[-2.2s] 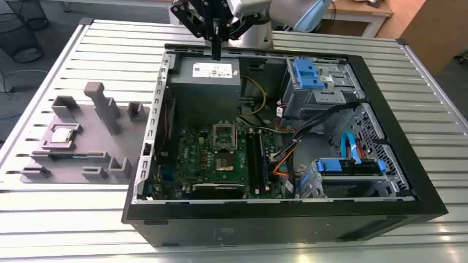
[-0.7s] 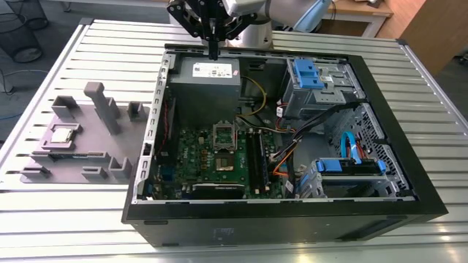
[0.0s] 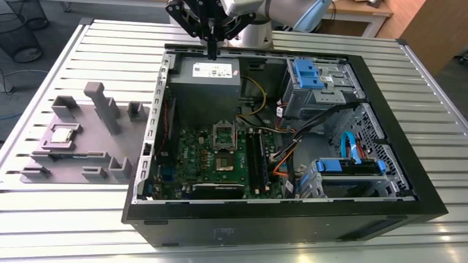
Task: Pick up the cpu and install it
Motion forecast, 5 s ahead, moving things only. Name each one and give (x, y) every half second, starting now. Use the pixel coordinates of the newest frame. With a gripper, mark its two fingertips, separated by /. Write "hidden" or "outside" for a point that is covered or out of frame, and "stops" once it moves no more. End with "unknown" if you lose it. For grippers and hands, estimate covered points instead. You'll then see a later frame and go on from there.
gripper: (213, 64)/(212, 64) (210, 64)/(210, 64) (206, 65)/(206, 65) (201, 65)/(201, 65) (195, 65)/(195, 65) (188, 65)/(188, 65) (181, 65)/(181, 65) (174, 65)/(174, 65) (167, 65)/(166, 65) (160, 66)/(159, 66) (153, 66)/(153, 66)

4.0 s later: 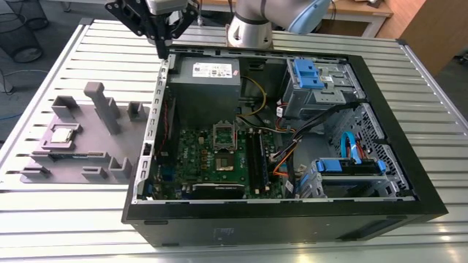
gripper: (167, 65)/(166, 65) (160, 66)/(159, 66) (153, 66)/(153, 66) (146, 66)/(146, 66) (139, 66)/(138, 66) (131, 66)/(131, 66) (125, 66)/(124, 66) (118, 67)/(118, 67) (112, 67)/(111, 67) (105, 67)/(104, 67) (96, 68)/(96, 68)

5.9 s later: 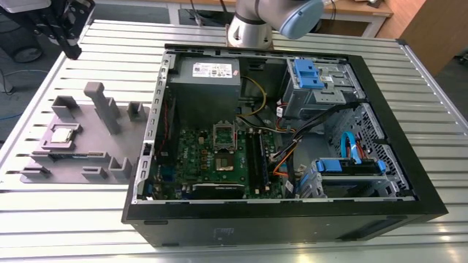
gripper: (82, 69)/(82, 69) (74, 70)/(74, 70) (68, 72)/(68, 72) (64, 74)/(63, 74) (61, 76)/(60, 76) (60, 77)/(60, 77) (60, 77)/(60, 77) (61, 78)/(60, 78) (62, 81)/(62, 81) (64, 83)/(64, 83) (66, 86)/(65, 86)

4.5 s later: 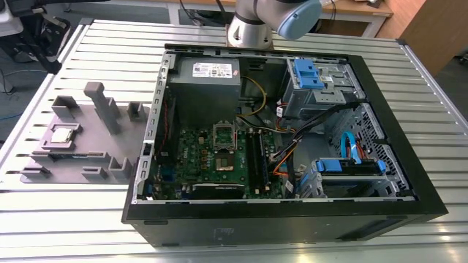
gripper: (64, 83)/(64, 83) (66, 86)/(65, 86) (68, 90)/(68, 90) (68, 93)/(68, 93) (66, 95)/(65, 95) (62, 98)/(62, 98) (60, 101)/(60, 101) (59, 104)/(58, 104) (57, 108)/(57, 108) (56, 111)/(56, 111) (56, 114)/(56, 114)

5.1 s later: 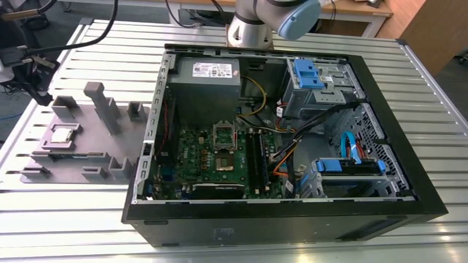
gripper: (56, 114)/(56, 114) (57, 117)/(57, 117) (58, 119)/(58, 119) (59, 120)/(59, 120) (59, 121)/(59, 121) (60, 121)/(60, 121) (60, 122)/(60, 122) stops

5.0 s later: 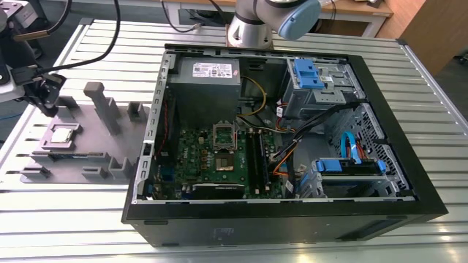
gripper: (62, 125)/(62, 125) (62, 127)/(62, 127) (62, 128)/(61, 128) (61, 128)/(61, 128) (62, 128)/(61, 128) (62, 129)/(62, 129) (62, 131)/(62, 131) (63, 132)/(62, 132) (63, 134)/(62, 134) (64, 136)/(64, 136) (66, 138)/(65, 138)

